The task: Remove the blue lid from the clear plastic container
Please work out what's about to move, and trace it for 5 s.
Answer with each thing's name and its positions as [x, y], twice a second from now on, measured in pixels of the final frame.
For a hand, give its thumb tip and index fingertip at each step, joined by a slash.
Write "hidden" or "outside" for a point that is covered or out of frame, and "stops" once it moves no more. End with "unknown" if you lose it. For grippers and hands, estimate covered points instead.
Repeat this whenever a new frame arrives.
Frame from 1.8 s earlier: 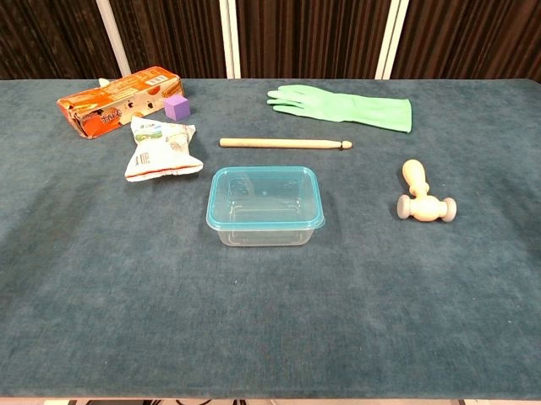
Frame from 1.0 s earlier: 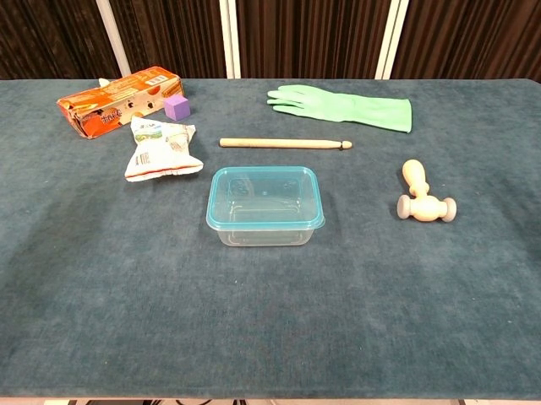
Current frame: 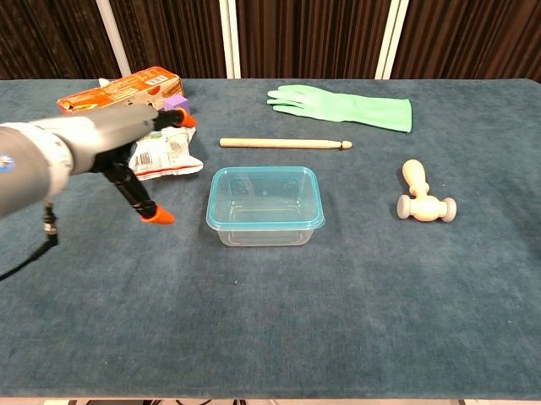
clear plastic container: [265, 208] [269, 206] [270, 205] [275, 202] [279, 198] [285, 189] [291, 192] [292, 196] [292, 204] [296, 213] [300, 216]
translucent blue lid: [265, 197] [270, 196] [271, 195] [275, 192] [280, 189] [286, 180] [292, 182] [293, 186] [293, 194] [297, 203] [301, 206]
left robot hand: [172, 220]/[194, 124] [213, 231]/[227, 142] [240, 239]/[248, 154] [262, 238]/[263, 156] [268, 231]/[275, 154] [266, 216]/[294, 143] [266, 218]/[306, 146] [265, 222]/[308, 152] [265, 230]/[308, 160] [269, 239]/[312, 168] [275, 241]/[315, 172]
right robot hand: outside outside outside outside outside outside [516, 226]/[500, 109] [471, 237]/[457, 122] [415, 255]/[404, 142] [384, 264]/[377, 153] [361, 255]/[361, 146]

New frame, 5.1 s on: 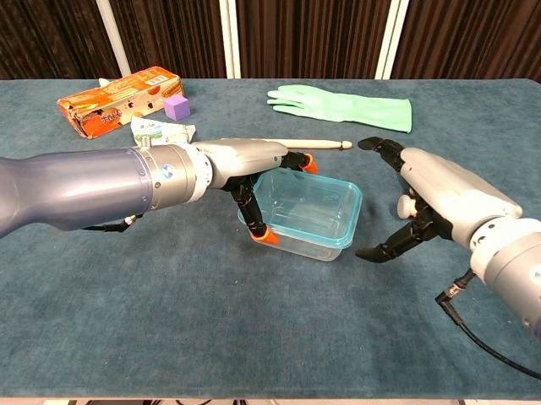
clear plastic container: [301, 216] [303, 214] [303, 214] [303, 213] [302, 212] [302, 210] [301, 209] [303, 211] [302, 210] [313, 224] [318, 220]
translucent blue lid: [302, 206] [304, 204] [304, 204] [303, 203] [303, 202] [302, 199] [302, 197] [303, 198] [303, 197] [312, 187] [319, 185]
left robot hand: [276, 241]/[316, 172] [281, 240]/[318, 170] [281, 240]/[317, 170] [281, 240]/[317, 170] [280, 239]/[316, 169] [279, 238]/[315, 168] [278, 237]/[315, 167] [280, 238]/[316, 169] [279, 236]/[316, 169] [288, 248]/[328, 178] [293, 244]/[330, 174]
right robot hand: [356, 252]/[358, 144] [352, 252]/[359, 149] [347, 252]/[357, 149] [341, 249]/[353, 146] [338, 242]/[351, 138] [340, 234]/[354, 129] [339, 228]/[356, 125] [339, 231]/[354, 127] [335, 228]/[352, 122] [323, 203]/[354, 105] [327, 211]/[357, 114]

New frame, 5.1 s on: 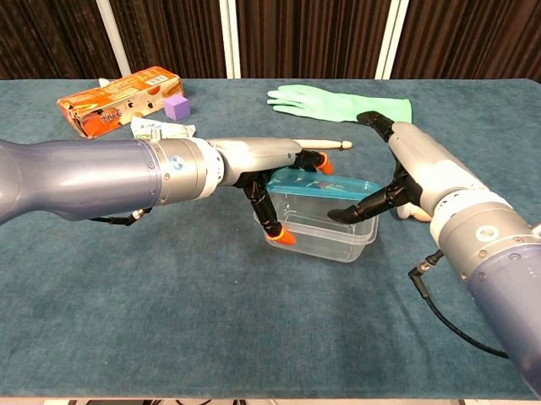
clear plastic container: [318, 219] [316, 215] [313, 214] [313, 207] [312, 202] [310, 195] [323, 191] [306, 201] [298, 212] [295, 218] [294, 219]
translucent blue lid: [320, 185] [319, 184] [317, 179] [315, 170] [323, 163] [322, 156] [327, 156] [329, 168] [331, 154] [367, 122] [457, 115]
left robot hand: [294, 242]/[330, 173] [293, 240]/[329, 170] [290, 238]/[326, 169] [286, 224]/[324, 152] [276, 209]/[313, 127] [270, 199]/[308, 112] [288, 185]/[316, 93] [283, 183]/[314, 93] [270, 160]/[303, 69] [249, 129]/[280, 33] [200, 103]/[232, 5]
right robot hand: [329, 214]/[358, 117] [328, 214]/[337, 158] [337, 194]/[339, 180] [341, 187]/[347, 178] [346, 181]/[351, 170] [346, 173]/[351, 163] [348, 173]/[352, 164] [347, 175]/[352, 163] [345, 152]/[350, 145] [378, 119]/[382, 111] [464, 113]/[468, 104]

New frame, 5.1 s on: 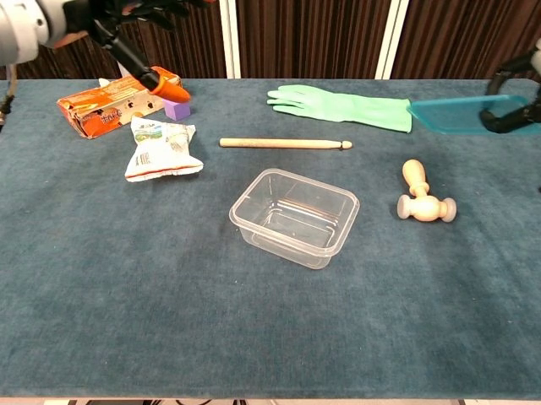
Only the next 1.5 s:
translucent blue lid: [478, 115] [524, 159] [539, 212] [539, 254]
left robot hand: [188, 99]/[221, 0] [140, 117]/[169, 11] [73, 149]/[103, 33] [8, 183]/[43, 59]
right robot hand: [484, 113]/[488, 104] [518, 140]/[522, 131] outside outside

